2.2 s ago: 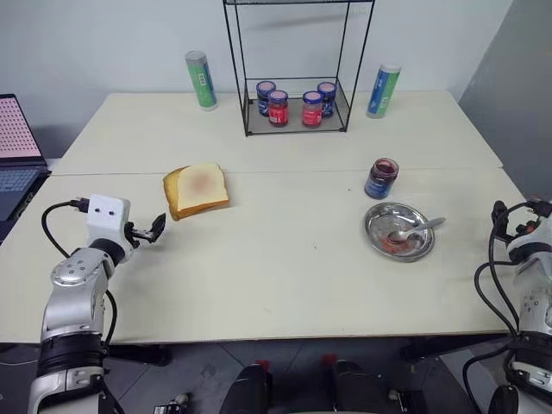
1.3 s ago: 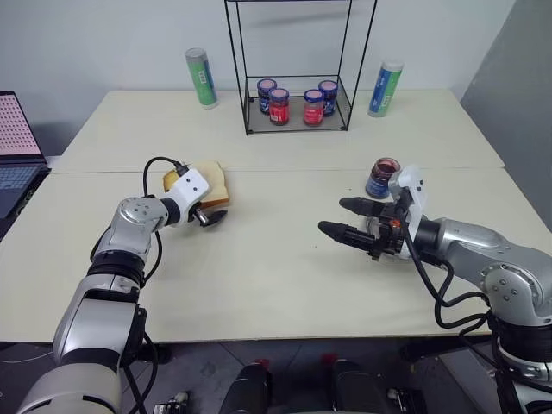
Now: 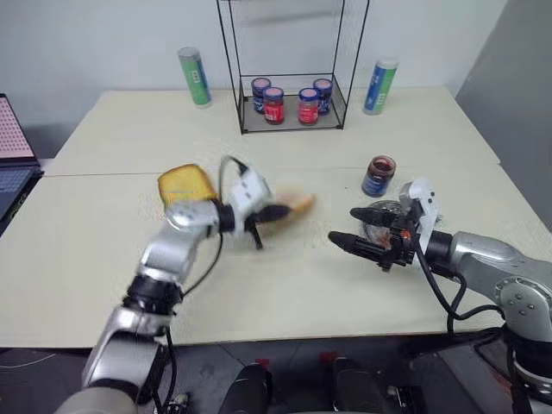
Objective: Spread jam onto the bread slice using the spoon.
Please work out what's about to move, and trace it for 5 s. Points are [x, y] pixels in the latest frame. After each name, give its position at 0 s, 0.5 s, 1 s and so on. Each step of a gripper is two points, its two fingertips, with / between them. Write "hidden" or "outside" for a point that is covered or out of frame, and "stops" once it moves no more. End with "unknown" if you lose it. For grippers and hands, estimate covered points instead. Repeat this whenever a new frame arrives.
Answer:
white bread slice: [283, 210] [290, 224] [292, 226] stops
metal spoon: [414, 230] [414, 230] [414, 230] [412, 229] [409, 228] [408, 227] [409, 222] [403, 181] [398, 140] [392, 150] [392, 151]
left gripper: [289, 207]/[290, 211] [286, 239]/[289, 257] [279, 228]/[287, 259] [290, 208]/[303, 246] [303, 204]/[316, 244] [303, 203]/[316, 243] [296, 198]/[310, 236] [299, 184]/[319, 218] [303, 170]/[328, 200] stops
right gripper: [328, 235]/[349, 211] [360, 230]/[384, 214] [406, 220]/[423, 212] [437, 218]/[436, 207] [428, 222]/[425, 204] [425, 216]/[424, 206] [428, 205]/[425, 197] [419, 162]/[417, 151] [410, 118]/[409, 106] [400, 132]/[398, 121] [400, 134]/[398, 123]

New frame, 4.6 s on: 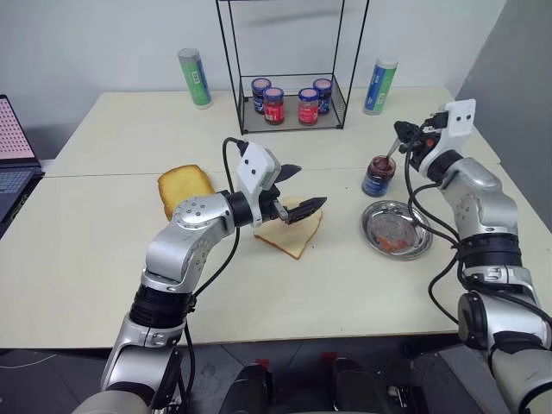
metal spoon: [392, 152] [392, 151] [392, 149] [394, 148] [397, 148] [403, 151] [404, 155] [401, 151] [402, 148] [406, 149] [409, 137]
right gripper: [398, 135]/[397, 124] [400, 133]/[398, 122] [401, 132]/[399, 121] [405, 130]/[403, 118] [410, 130]/[409, 118] [421, 137]/[420, 126] [423, 143]/[424, 132] [423, 138]/[424, 127] [427, 134]/[428, 124] [433, 136]/[435, 126] [439, 125]/[441, 115]

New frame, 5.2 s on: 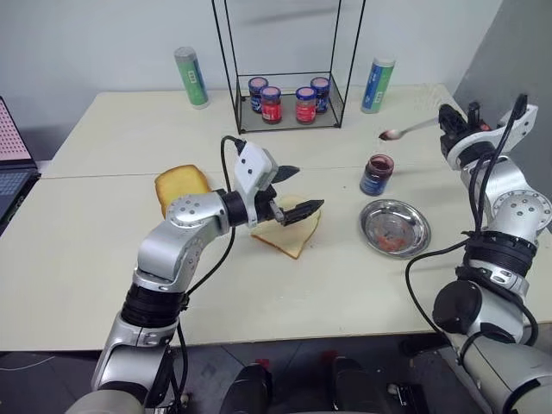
metal spoon: [409, 129] [325, 135] [295, 184] [295, 197] [302, 196] [299, 195] [299, 199] [302, 197] [304, 196] [307, 195] [304, 204]
left gripper: [300, 169]/[324, 201] [252, 207]/[272, 241] [227, 240]/[252, 270] [224, 241]/[251, 268] [228, 236]/[254, 267] [229, 231]/[255, 261] [231, 230]/[257, 261] [231, 229]/[257, 260] [231, 227]/[257, 258] stops
right gripper: [440, 117]/[442, 107] [352, 108]/[349, 93] [306, 159]/[303, 148] [303, 173]/[299, 163] [309, 172]/[305, 162] [304, 172]/[300, 162] [302, 177]/[297, 169] [307, 177]/[303, 168] [316, 176]/[312, 167] [324, 176]/[322, 167] [324, 186]/[322, 177]

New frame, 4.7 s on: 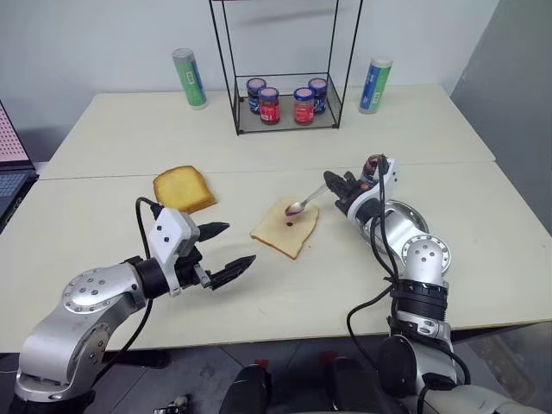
metal spoon: [306, 201] [303, 206] [299, 211] [312, 208] [311, 198] [316, 204] [318, 211] [308, 214] [301, 208] [310, 205] [317, 214]
right gripper: [327, 182]/[325, 173] [321, 188]/[320, 179] [316, 195]/[314, 186] [329, 193]/[327, 184] [330, 182]/[329, 172] [336, 187]/[334, 178] [336, 195]/[335, 185] [325, 197]/[323, 188] [319, 191]/[318, 182] [329, 189]/[327, 179] [334, 197]/[332, 188]

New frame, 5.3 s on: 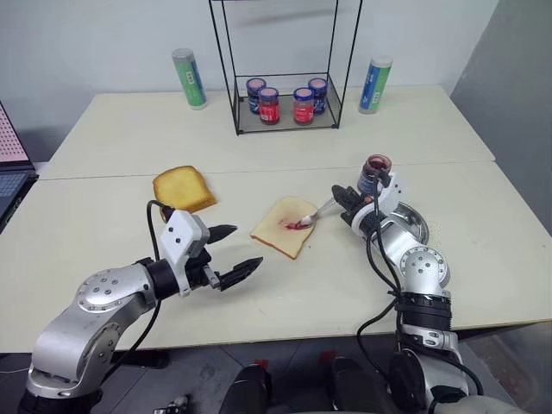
metal spoon: [317, 212] [320, 196] [312, 214] [323, 208] [313, 198] [345, 184] [404, 212] [413, 219] [415, 225] [411, 233] [407, 234]
left gripper: [238, 227]/[263, 258] [238, 227]/[263, 258] [239, 228]/[264, 258] [241, 227]/[266, 258] [241, 218]/[267, 249] [260, 209]/[274, 247] [312, 211]/[322, 250] [323, 205]/[333, 245] [319, 204]/[330, 243] [311, 207]/[323, 246] [310, 210]/[323, 248]
right gripper: [335, 196]/[333, 186] [341, 181]/[339, 172] [329, 197]/[328, 188] [342, 192]/[341, 183] [333, 181]/[331, 172] [368, 162]/[367, 152] [429, 200]/[430, 188] [435, 210]/[436, 198] [425, 216]/[421, 199] [415, 224]/[407, 201] [407, 230]/[401, 215]

